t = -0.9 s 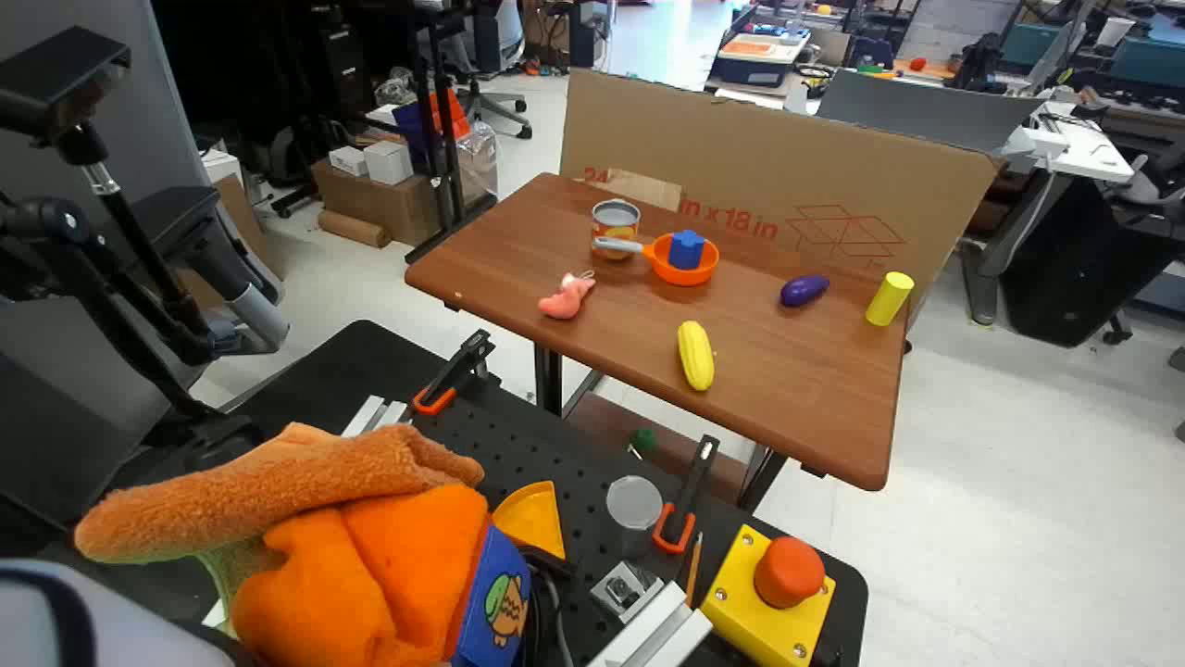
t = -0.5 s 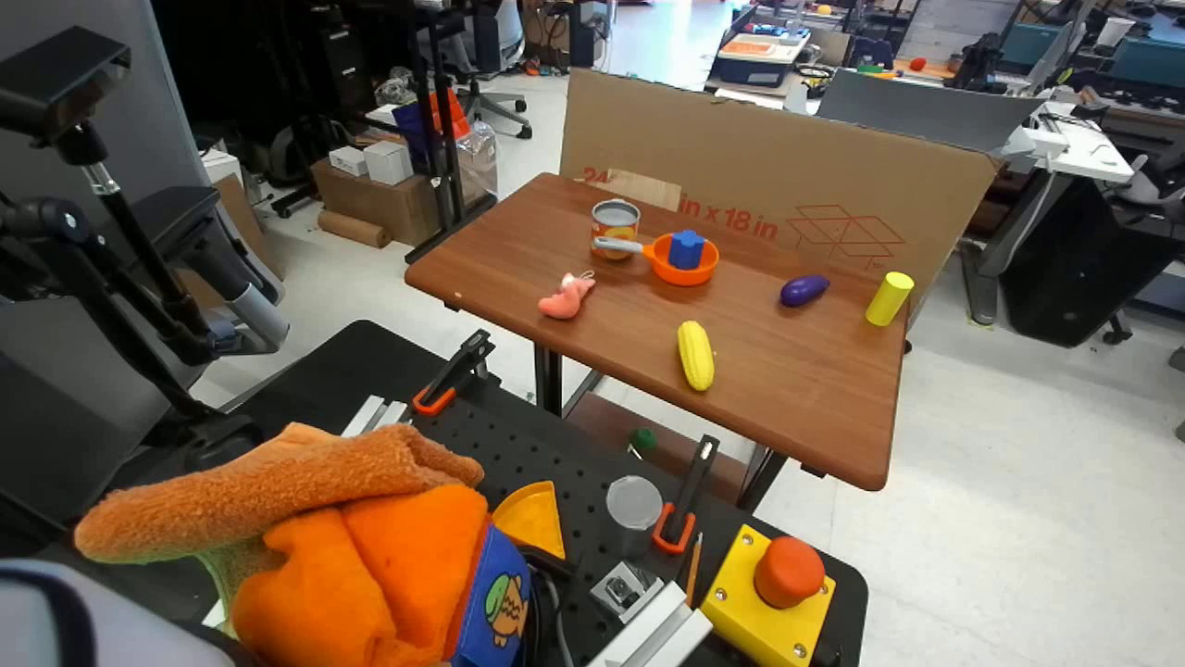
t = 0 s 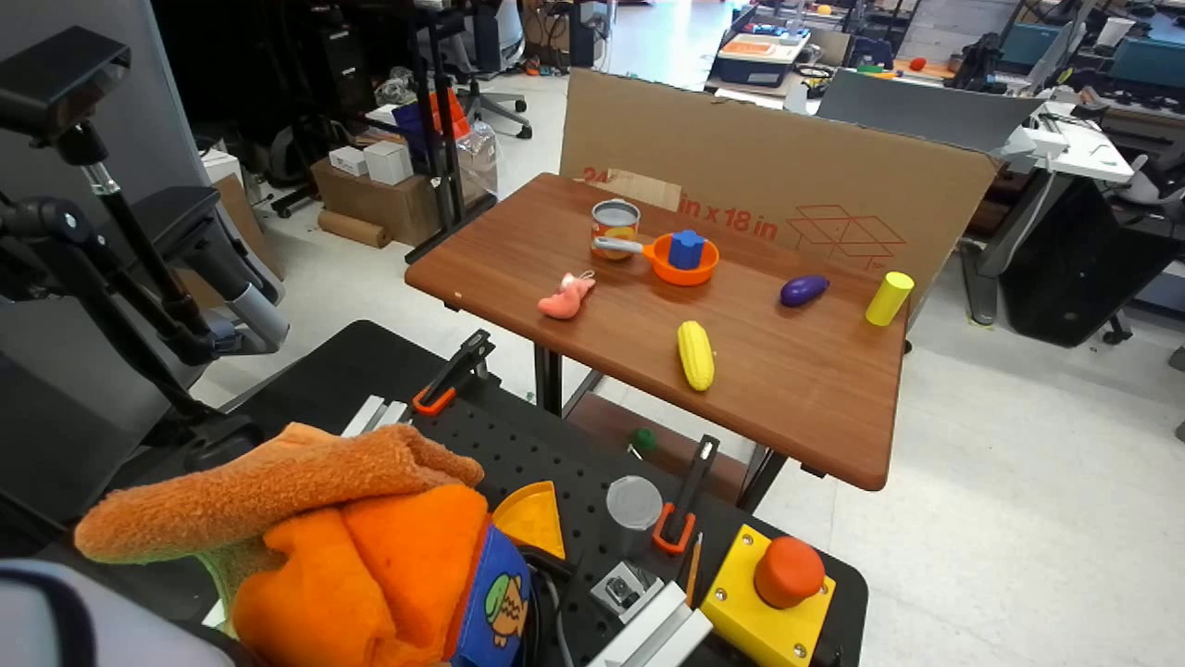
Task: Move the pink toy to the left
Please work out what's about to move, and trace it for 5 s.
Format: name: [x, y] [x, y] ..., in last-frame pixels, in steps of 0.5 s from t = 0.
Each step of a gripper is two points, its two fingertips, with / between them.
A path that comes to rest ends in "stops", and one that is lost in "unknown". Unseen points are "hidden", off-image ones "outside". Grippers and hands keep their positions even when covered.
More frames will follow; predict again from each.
pink plush toy: [567, 296] [567, 296] [567, 296] [568, 298] [578, 300] [578, 291] [518, 254] [475, 222] [496, 228] [502, 251] [507, 256]
gripper: [583, 66]/[497, 71] [628, 120]/[551, 111] [619, 211]/[557, 184] [614, 275]/[555, 249] [619, 314]/[578, 299] [600, 308]/[594, 307] [514, 259]/[509, 257] [490, 232]/[484, 230] [510, 239]/[505, 237] [525, 251]/[497, 239] [549, 257]/[495, 236]

